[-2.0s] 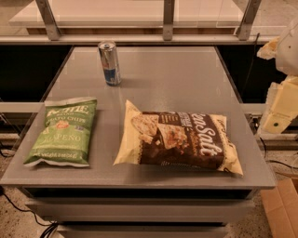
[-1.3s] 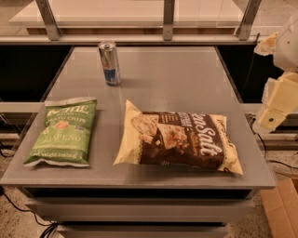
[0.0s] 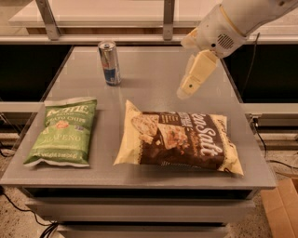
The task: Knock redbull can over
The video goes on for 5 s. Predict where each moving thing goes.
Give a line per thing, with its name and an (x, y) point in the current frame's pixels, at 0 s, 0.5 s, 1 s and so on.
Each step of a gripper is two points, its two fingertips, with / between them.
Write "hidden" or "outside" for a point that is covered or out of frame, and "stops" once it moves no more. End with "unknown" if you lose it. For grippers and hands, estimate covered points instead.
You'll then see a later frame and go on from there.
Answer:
robot gripper: (182, 96)/(182, 43) (167, 92)/(169, 46) (158, 89)/(162, 45) (151, 86)/(159, 42) (143, 83)/(156, 40) (132, 82)/(148, 41) (121, 84)/(137, 46) (114, 85)/(130, 48) (111, 86)/(127, 50) (108, 86)/(123, 52) (105, 85)/(119, 54)

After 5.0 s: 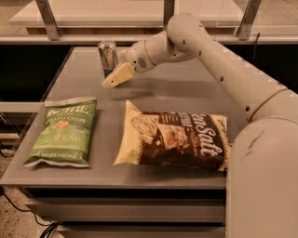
red bull can: (109, 64) (110, 63) (112, 62) (116, 60) (122, 58) (127, 56) (131, 57) (131, 63) (129, 70) (127, 72) (124, 76)
robot gripper: (105, 85)/(119, 54) (105, 77)/(114, 60) (107, 73)/(113, 60) (111, 71)/(117, 58) (120, 70)/(123, 57) (128, 70)/(130, 56) (135, 72)/(134, 58) (137, 76)/(136, 62) (137, 80)/(136, 66) (136, 82)/(133, 69) (133, 84)/(131, 71)

